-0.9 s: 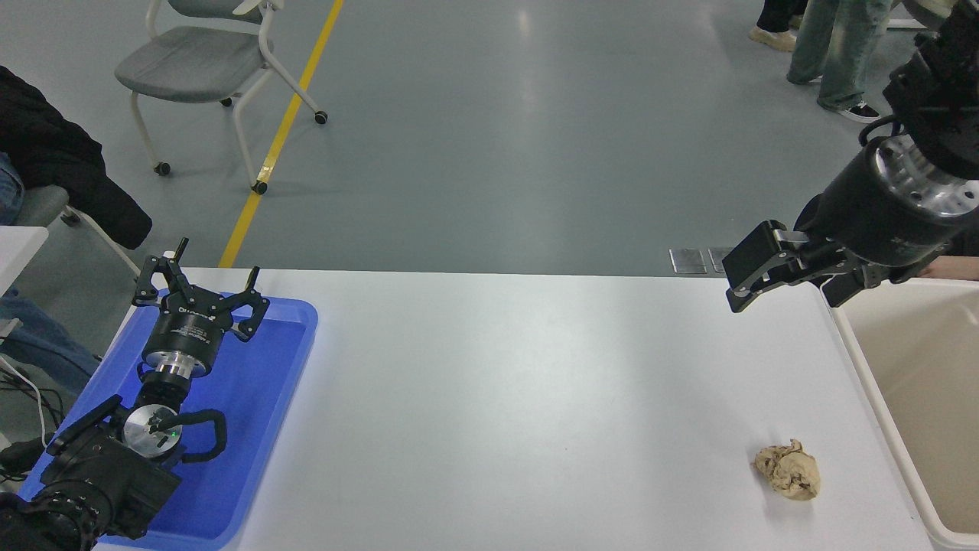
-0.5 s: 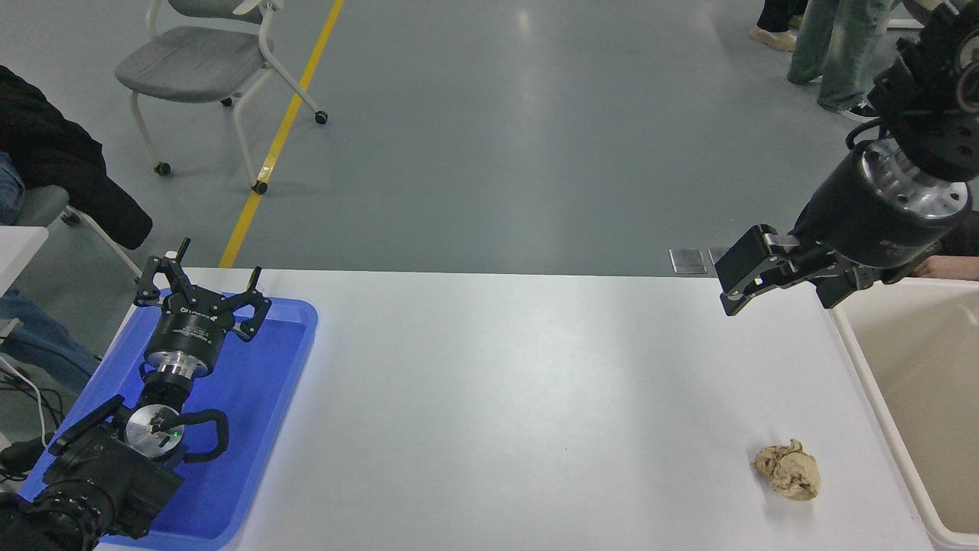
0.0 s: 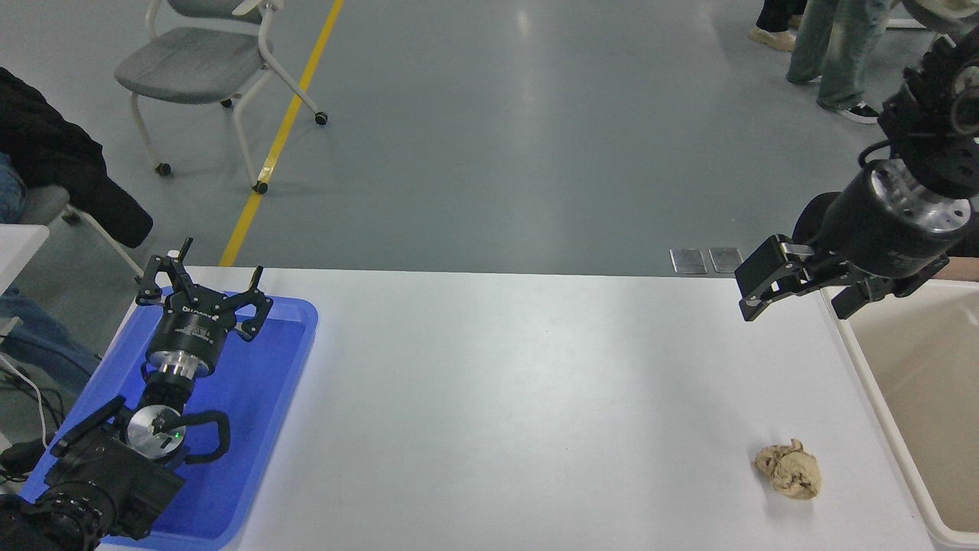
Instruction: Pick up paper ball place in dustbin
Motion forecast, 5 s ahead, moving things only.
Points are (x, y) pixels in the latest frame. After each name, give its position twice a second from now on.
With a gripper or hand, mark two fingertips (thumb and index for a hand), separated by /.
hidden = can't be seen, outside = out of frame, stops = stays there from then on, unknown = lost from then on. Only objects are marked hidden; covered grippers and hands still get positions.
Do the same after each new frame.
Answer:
crumpled brown paper ball: (788, 470) (788, 470) (788, 470) (788, 470) (789, 471) (802, 444) (875, 374) (942, 313) (976, 294) hidden (939, 415)
robot's right gripper: (754, 313)/(840, 312) (808, 378)/(886, 378) (782, 429)/(850, 434) (774, 463)/(838, 469) (786, 475)/(798, 476) (805, 453)/(805, 453) (890, 376)/(890, 376) (953, 315)/(953, 315) outside outside (969, 405)/(969, 405)

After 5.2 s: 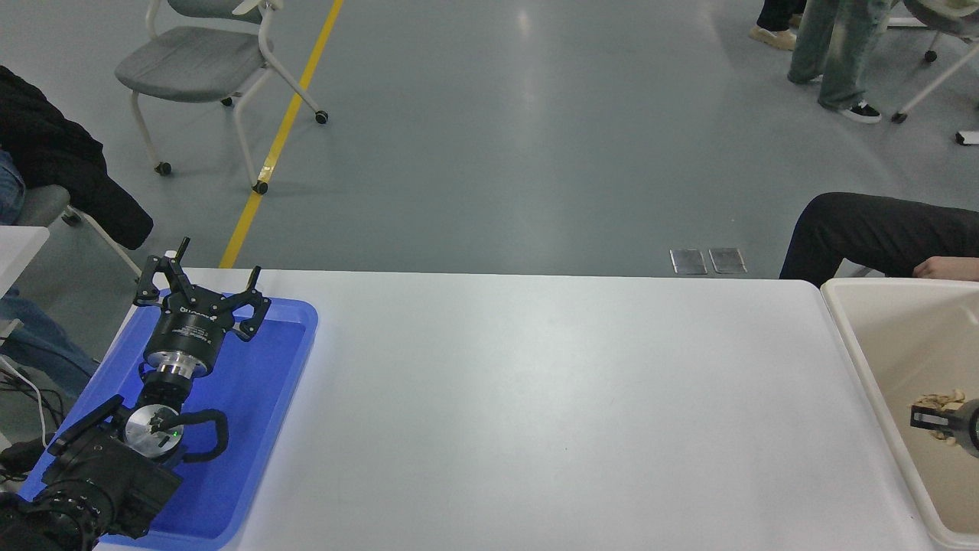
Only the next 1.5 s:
seated person's hand: (915, 271)/(921, 277) (915, 269)/(921, 277) (916, 269)/(921, 277) (936, 268)/(937, 277)
robot's right gripper: (946, 421)/(956, 423) (906, 413)/outside (867, 318)/(912, 361) (762, 185)/(729, 240)

